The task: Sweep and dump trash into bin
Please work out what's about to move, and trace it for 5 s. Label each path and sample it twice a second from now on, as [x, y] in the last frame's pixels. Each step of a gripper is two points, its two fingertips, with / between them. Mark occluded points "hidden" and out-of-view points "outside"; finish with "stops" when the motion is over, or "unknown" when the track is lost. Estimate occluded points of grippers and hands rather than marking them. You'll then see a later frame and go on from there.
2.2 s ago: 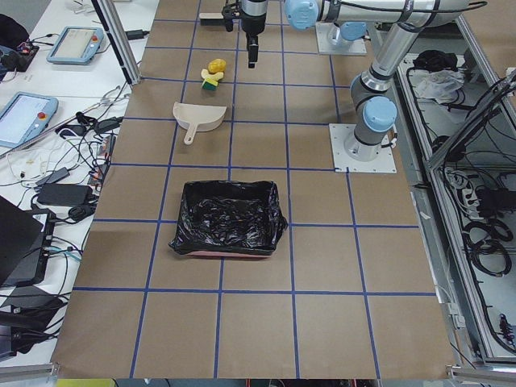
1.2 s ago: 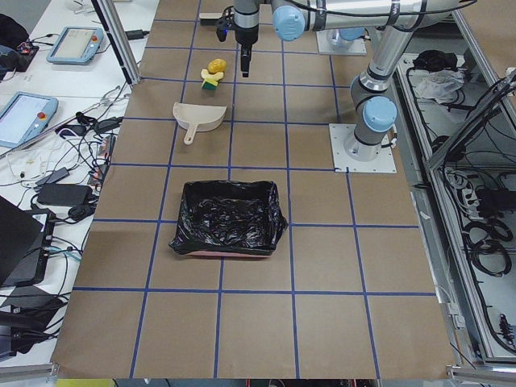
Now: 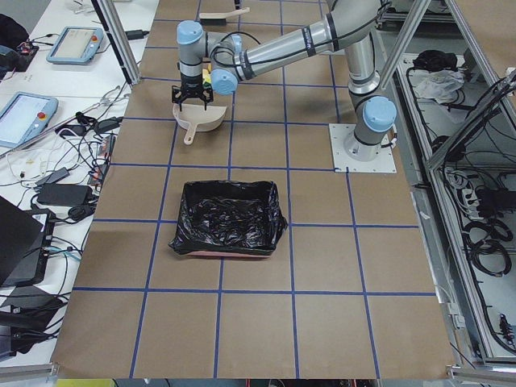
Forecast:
beige hand brush with black bristles: [220, 18] [220, 18] [220, 17] [220, 17] [220, 16] [222, 19] [225, 23] [228, 29] [233, 36] [236, 43] [236, 52]
robot's left gripper: [182, 111]/[204, 110] [179, 120]/[201, 122] [179, 126]/[200, 126] [181, 130]/[202, 130] [183, 134]/[202, 133] [187, 135]/[196, 135] [186, 134]/[194, 134] [186, 133]/[193, 134] [187, 133]/[195, 133] stops
robot's right gripper: [237, 12]/[236, 1] [239, 18]/[237, 9] [239, 19]/[237, 11] [241, 19]/[240, 14] [241, 17]/[240, 14] [241, 14]/[240, 11] [245, 23]/[246, 20] [251, 35]/[252, 32] [255, 43]/[256, 40] [257, 48]/[259, 44] [259, 57]/[260, 53]

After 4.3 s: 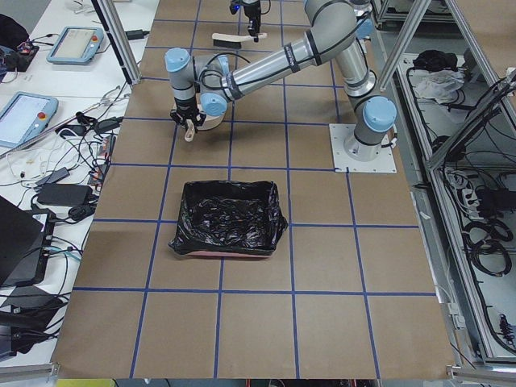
beige hand brush with black bristles: [235, 40] [236, 49] [237, 58] [234, 65] [229, 69] hidden hidden hidden hidden hidden [217, 40]
robot's right gripper: [256, 44]/[258, 41] [259, 55]/[260, 51] [259, 59]/[260, 56] [255, 64]/[256, 61] [249, 71]/[250, 68] [248, 79]/[249, 76] [248, 87]/[248, 84] [250, 93]/[250, 90] [253, 94]/[253, 91] [250, 71]/[250, 68] [239, 37]/[240, 34]

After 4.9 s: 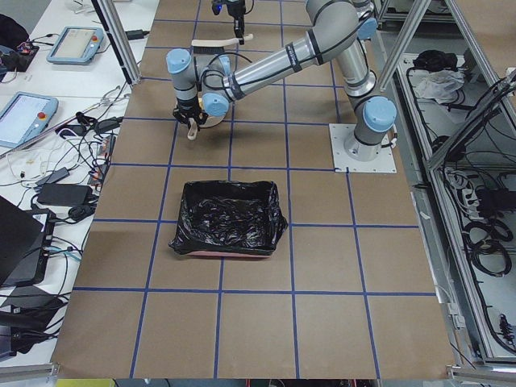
beige dustpan: [200, 114] [204, 116] [208, 118] [215, 133] [223, 163] [231, 192] [235, 208] [239, 225] [234, 225] [226, 220] [222, 201]
beige hand brush with black bristles: [218, 44] [216, 28] [214, 12] [214, 7] [215, 12] [216, 17] stops
yellow-orange toy potato: hidden hidden [219, 117] [224, 132] [233, 162] [243, 191] [240, 195] [238, 199] [244, 203] [253, 207] [254, 209]
yellow and green sponge: hidden hidden hidden hidden hidden [206, 185] [211, 203] [216, 220] hidden hidden hidden
robot's left gripper: [191, 130]/[199, 130] [192, 130]/[199, 130] [197, 139]/[206, 140] [212, 154]/[222, 154] [224, 191]/[234, 191] [225, 221]/[236, 221] [229, 238]/[241, 238] [229, 248]/[241, 247] [216, 241]/[228, 240] [200, 221]/[212, 221] [196, 211]/[208, 212]
robot's right gripper: [242, 46]/[242, 43] [236, 18]/[236, 15] [235, 4]/[235, 1] [235, 6]/[235, 4] [235, 13]/[236, 10] [236, 17]/[236, 15] stops

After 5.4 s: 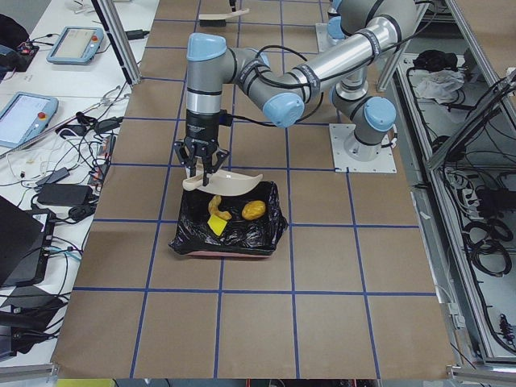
beige dustpan: [220, 183] [207, 146] [196, 125] [193, 119] [194, 120] [196, 120] stops
robot's left gripper: [194, 183]/[205, 186] [188, 155]/[198, 158] [179, 137]/[188, 139] [181, 135]/[189, 136] [183, 138]/[191, 139] [185, 139]/[193, 139] [186, 138]/[194, 138] stops
robot's right gripper: [234, 14]/[234, 6] [233, 2]/outside outside outside outside outside outside outside stops

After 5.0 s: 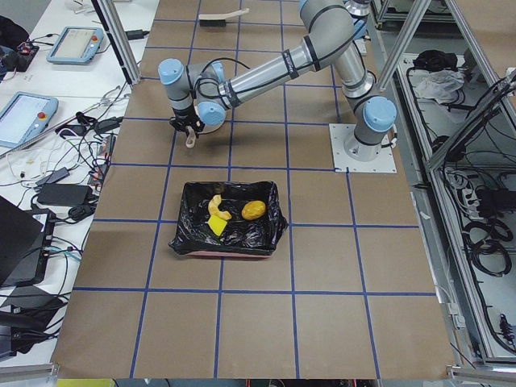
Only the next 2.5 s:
robot's left gripper: [190, 137]/[197, 137] [184, 136]/[201, 136] [181, 118]/[204, 117] [198, 85]/[222, 80] [224, 66]/[243, 54] [237, 65]/[242, 49]

